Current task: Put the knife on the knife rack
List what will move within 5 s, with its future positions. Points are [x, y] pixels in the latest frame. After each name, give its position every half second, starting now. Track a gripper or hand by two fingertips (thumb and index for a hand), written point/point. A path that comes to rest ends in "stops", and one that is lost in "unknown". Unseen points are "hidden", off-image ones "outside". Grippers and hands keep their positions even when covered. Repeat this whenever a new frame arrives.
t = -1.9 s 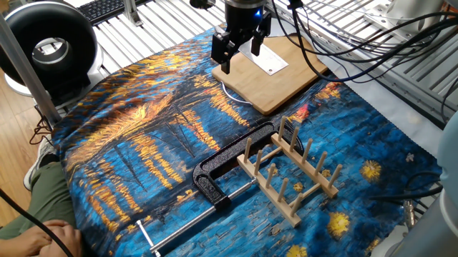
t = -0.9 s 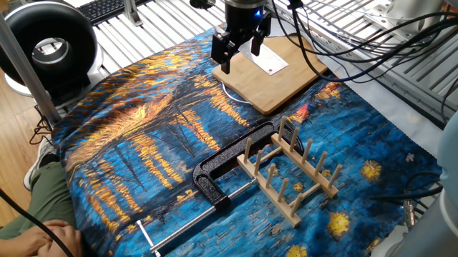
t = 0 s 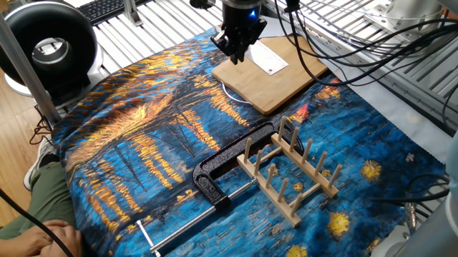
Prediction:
gripper: [236, 61]/[236, 61] [236, 60]/[236, 60] [235, 60]/[236, 60] [234, 61]/[235, 61] [234, 61]/[235, 61] [234, 60]/[234, 60] [235, 60]/[235, 59] [240, 58]/[241, 57] [245, 58]/[251, 54] [241, 60]/[247, 56] [243, 70]/[250, 64]

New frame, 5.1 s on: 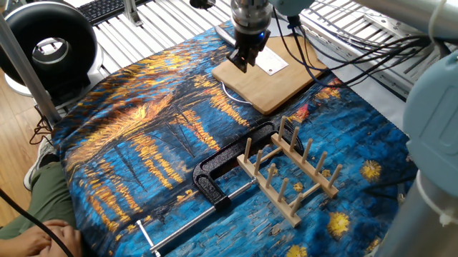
gripper: [243, 71]/[252, 65] [244, 73]/[254, 65] [235, 64]/[244, 57] [232, 62]/[240, 55] [229, 61]/[238, 54] [225, 53]/[233, 46] [225, 53]/[234, 45] [223, 53]/[232, 45] [224, 52]/[233, 43] [225, 50]/[235, 41] [229, 47]/[238, 37]

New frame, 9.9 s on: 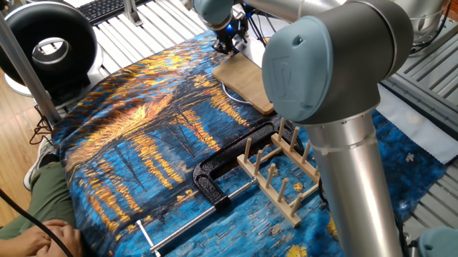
steel cleaver knife: [253, 51] [253, 51] [253, 51] [253, 51] [253, 51] [253, 51] [253, 51] [253, 51] [253, 51] [254, 50] [257, 43]
gripper: [235, 52]/[244, 42] [236, 52]/[245, 42] [237, 52]/[246, 42] [237, 53]/[246, 42] [238, 53]/[247, 42] [238, 52]/[247, 41] [238, 51]/[247, 39] [237, 51]/[246, 40] [238, 51]/[247, 40] [238, 50]/[244, 43] [243, 45]/[243, 45]

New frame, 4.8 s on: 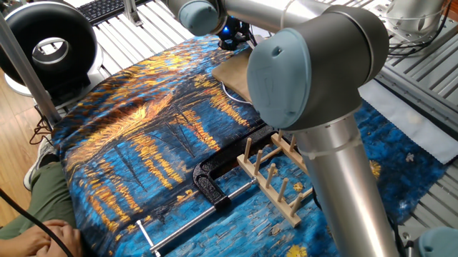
steel cleaver knife: [256, 45] [258, 40] [260, 34] [266, 30] [270, 29] [267, 29] [260, 26] [252, 23] [241, 22] [230, 21] [226, 24]
wooden peg rack: [288, 173] [288, 173] [288, 173] [288, 173] [288, 173] [288, 173] [288, 173] [281, 170] [254, 157] [206, 129] [193, 111]
black C-clamp: [219, 183] [219, 183] [219, 183] [219, 183] [219, 183] [219, 183] [219, 183] [213, 183] [196, 182] [185, 169] [194, 161]
hand on the left: [63, 223]/[56, 242] [63, 223]/[56, 242] [63, 223]/[56, 242] [58, 244]/[69, 245] [56, 254]/[76, 246] stops
hand on the right: [43, 248]/[56, 228] [45, 244]/[56, 228] [47, 241]/[56, 228] [129, 224]/[141, 223] [188, 215]/[202, 218] [199, 216]/[214, 217] [198, 218]/[214, 218] [196, 219]/[209, 218] [192, 218]/[201, 220] [210, 198]/[220, 206] [238, 175]/[252, 181]
gripper: [241, 47]/[243, 44] [246, 41]/[246, 40] [252, 32]/[252, 32] [258, 27]/[258, 27] [262, 27]/[262, 27] [259, 25]/[259, 25] [247, 22]/[247, 22] [240, 15]/[240, 15] [228, 14]/[228, 14] [216, 16]/[216, 16] [214, 15]/[214, 15]

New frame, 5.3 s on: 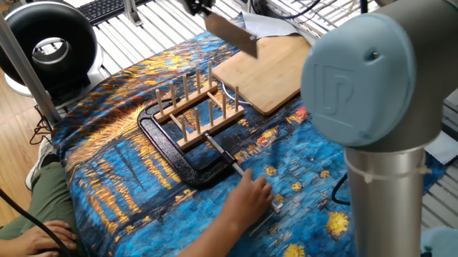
steel cleaver knife: [222, 28] [213, 36] [204, 45] [203, 50] [205, 56] [205, 62] [206, 66] [204, 71] [201, 73] stops
gripper: [207, 17]/[207, 17] [195, 24]/[195, 23] [191, 30]/[191, 30] [191, 39]/[191, 39] [193, 47]/[194, 47] [195, 53]/[195, 53] [195, 58]/[196, 58] [194, 62]/[194, 62] [192, 64]/[193, 64] [192, 65]/[192, 64] [188, 66]/[193, 64]

